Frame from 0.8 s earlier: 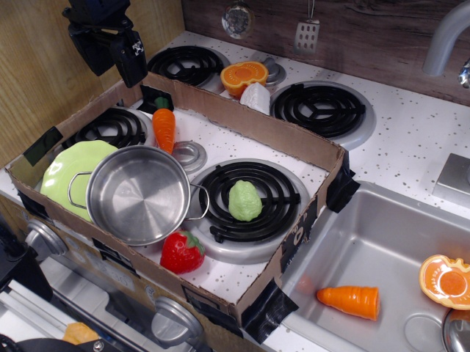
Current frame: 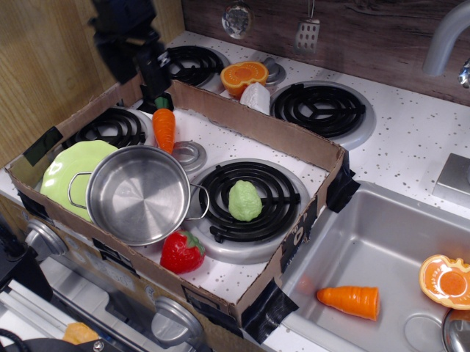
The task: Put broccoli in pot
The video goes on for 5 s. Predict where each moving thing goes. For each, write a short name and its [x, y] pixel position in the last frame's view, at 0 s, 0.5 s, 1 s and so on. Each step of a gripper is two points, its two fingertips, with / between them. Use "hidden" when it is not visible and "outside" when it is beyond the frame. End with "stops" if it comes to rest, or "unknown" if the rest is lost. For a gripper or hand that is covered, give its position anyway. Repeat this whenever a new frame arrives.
green toy broccoli: [245, 201] [245, 201] [245, 201] [245, 201] [244, 200] [242, 197] [241, 194] [223, 163] [205, 133] [171, 134] [146, 158]
black robot gripper: [123, 81]/[158, 95] [152, 81]/[197, 101] [187, 111]/[239, 137] [206, 146]/[255, 172] [217, 172]/[262, 197] [217, 184]/[257, 204] [217, 197]/[252, 212] [198, 164]/[235, 183] [178, 132]/[218, 154] [146, 135]/[185, 155] [120, 156]/[161, 173]

